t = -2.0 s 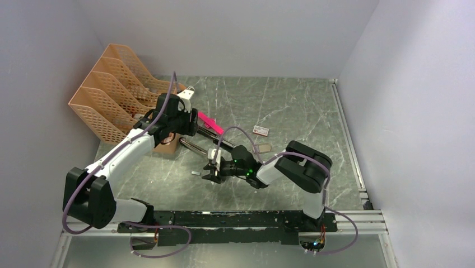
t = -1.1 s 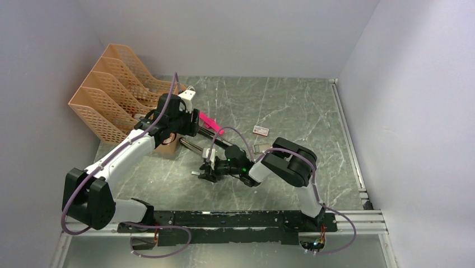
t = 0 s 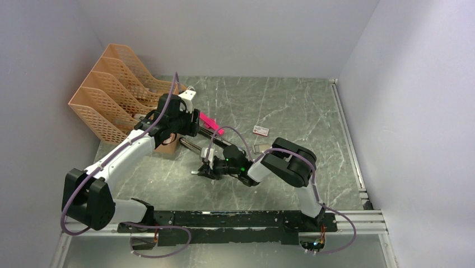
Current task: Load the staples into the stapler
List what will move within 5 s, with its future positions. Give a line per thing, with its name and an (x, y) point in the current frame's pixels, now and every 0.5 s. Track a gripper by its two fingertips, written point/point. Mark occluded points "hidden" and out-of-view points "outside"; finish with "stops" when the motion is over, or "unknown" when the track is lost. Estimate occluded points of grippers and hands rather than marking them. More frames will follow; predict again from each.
silver staple strip: (196, 172) (208, 157) (219, 144) (227, 140) stops
robot's right gripper: (197, 174)/(198, 171) (198, 168)/(198, 165) (226, 143)/(228, 141) (230, 140)/(231, 138) stops

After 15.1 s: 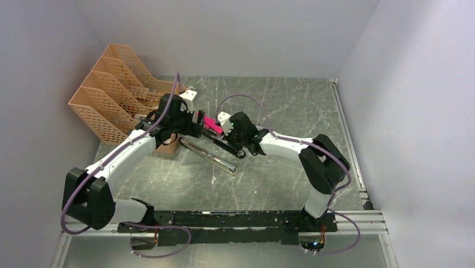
silver staple strip: (225, 141) (225, 141) (225, 141) (225, 141) (225, 141) (225, 141) (226, 141) (220, 147) (210, 159) (200, 171) (194, 178)
robot's right gripper: (229, 144)/(230, 143) (228, 144)/(230, 143) (229, 144)/(230, 142) (230, 144)/(232, 143) (232, 146)/(234, 145) (232, 147)/(234, 145) (232, 146)/(233, 144) (235, 144)/(237, 143) (227, 154)/(229, 153) (202, 177)/(203, 174) (195, 179)/(196, 177)

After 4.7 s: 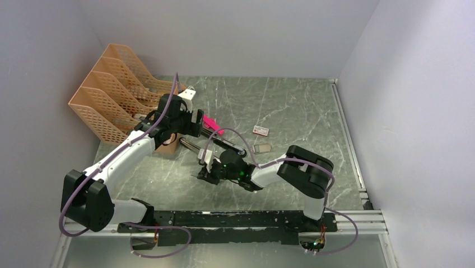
silver staple strip: (195, 176) (192, 180) (193, 178) (193, 178) (193, 178) (193, 178) (197, 166) (212, 153) (228, 140) stops
robot's right gripper: (197, 177)/(198, 175) (194, 181)/(195, 178) (193, 182)/(195, 178) (193, 182)/(194, 178) (193, 182)/(195, 178) (194, 181)/(195, 179) (199, 166)/(200, 164) (234, 141)/(235, 139) (231, 139)/(232, 138) stops

